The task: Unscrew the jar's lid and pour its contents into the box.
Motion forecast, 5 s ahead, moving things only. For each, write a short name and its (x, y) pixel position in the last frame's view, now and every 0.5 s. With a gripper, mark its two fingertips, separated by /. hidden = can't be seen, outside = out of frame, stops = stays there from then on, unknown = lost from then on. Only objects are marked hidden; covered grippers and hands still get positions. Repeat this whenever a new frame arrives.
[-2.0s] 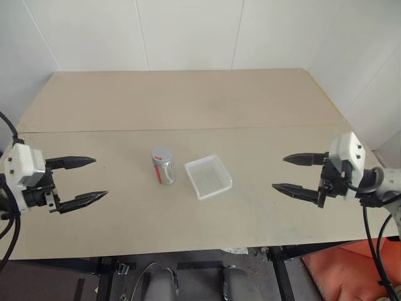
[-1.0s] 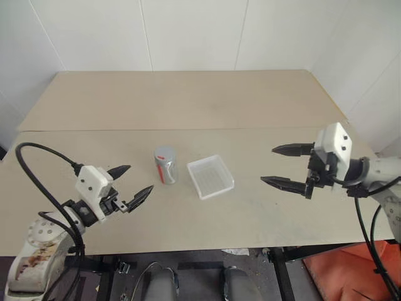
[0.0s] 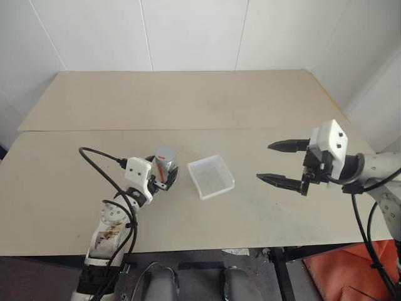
silver jar with red stripe: (167, 166) (166, 163) (154, 159) (156, 149) (179, 147) (179, 147) (186, 160) (174, 157) (175, 152) (174, 151) (171, 152)
gray lid with red mark: (165, 153) (165, 151) (153, 146) (154, 133) (175, 129) (176, 129) (186, 142) (172, 139) (171, 134) stops
left gripper: (158, 156)/(179, 166) (158, 153)/(178, 160) (152, 148)/(167, 157) (159, 139)/(171, 150) (184, 140)/(194, 151) (185, 140)/(194, 152) (192, 154)/(199, 170) (182, 151)/(189, 165) (180, 146)/(188, 159) stops
right gripper: (267, 147)/(256, 175) (266, 147)/(255, 176) (250, 141)/(239, 171) (209, 122)/(195, 151) (173, 108)/(156, 133) (169, 115)/(157, 135) (168, 131)/(178, 156) (182, 121)/(193, 155) (168, 111)/(158, 143) (162, 108)/(146, 138) (165, 108)/(147, 138)

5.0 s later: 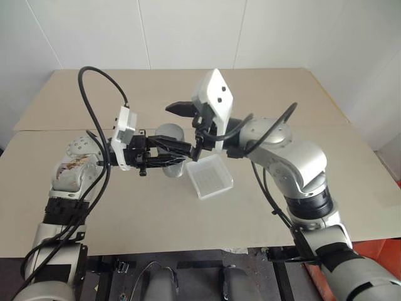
silver jar with red stripe: (171, 152) (165, 153) (162, 152) (168, 149) (176, 147) (166, 149) (166, 150) (172, 148) (174, 149) (174, 149) (171, 151)
gray lid with red mark: (169, 135) (163, 136) (159, 135) (166, 132) (174, 130) (164, 133) (163, 133) (169, 130) (170, 131) (171, 131) (168, 134)
left gripper: (179, 145)/(187, 158) (173, 146)/(180, 160) (169, 145)/(177, 159) (175, 143)/(183, 156) (183, 142)/(191, 154) (173, 143)/(181, 156) (173, 144)/(181, 157) (179, 142)/(187, 154) (180, 143)/(189, 156) (180, 143)/(189, 156) (178, 145)/(186, 158)
right gripper: (165, 108)/(147, 138) (175, 111)/(159, 141) (208, 105)/(191, 129) (194, 105)/(178, 130) (165, 112)/(151, 139) (183, 113)/(170, 140) (197, 107)/(183, 133) (180, 110)/(167, 141) (161, 106)/(147, 136) (162, 112)/(148, 140) (185, 111)/(172, 138)

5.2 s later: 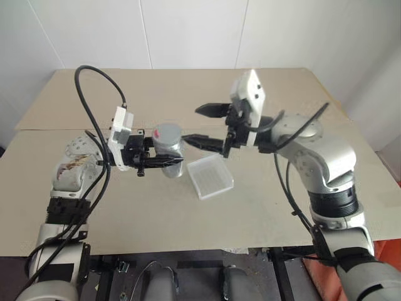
silver jar with red stripe: (170, 152) (170, 152) (170, 152) (171, 151) (172, 150) (171, 150) (169, 146) (167, 143) (172, 139) (192, 133) (207, 133)
gray lid with red mark: (167, 135) (167, 135) (168, 135) (168, 134) (169, 133) (168, 132) (202, 145) (237, 157) (259, 171) (262, 174) (264, 176)
left gripper: (177, 145)/(184, 159) (177, 147)/(185, 160) (177, 146)/(185, 160) (178, 145)/(186, 158) (179, 144)/(187, 157) (178, 144)/(186, 157) (175, 139)/(184, 153) (171, 135)/(182, 148) (176, 131)/(187, 142) (200, 133)/(207, 135) (217, 137)/(222, 135)
right gripper: (194, 111)/(181, 137) (205, 113)/(191, 140) (190, 113)/(176, 142) (172, 112)/(158, 142) (165, 116)/(149, 145) (161, 120)/(150, 142) (196, 135)/(186, 151) (231, 149)/(222, 159) (252, 162)/(243, 169) (249, 157)/(236, 169) (245, 153)/(231, 169)

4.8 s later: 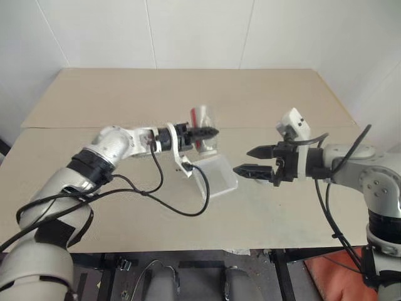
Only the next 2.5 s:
silver jar with red stripe: (204, 130) (211, 138) (172, 110) (158, 139) (160, 152) (160, 151)
left gripper: (214, 134)/(219, 131) (220, 142)/(225, 140) (170, 97)/(184, 110) (152, 128)/(169, 136) (152, 148)/(171, 157) (103, 168)/(118, 190)
right gripper: (246, 153)/(232, 169) (242, 152)/(229, 168) (245, 150)/(231, 167) (243, 148)/(229, 166) (241, 150)/(227, 169) (244, 162)/(231, 181)

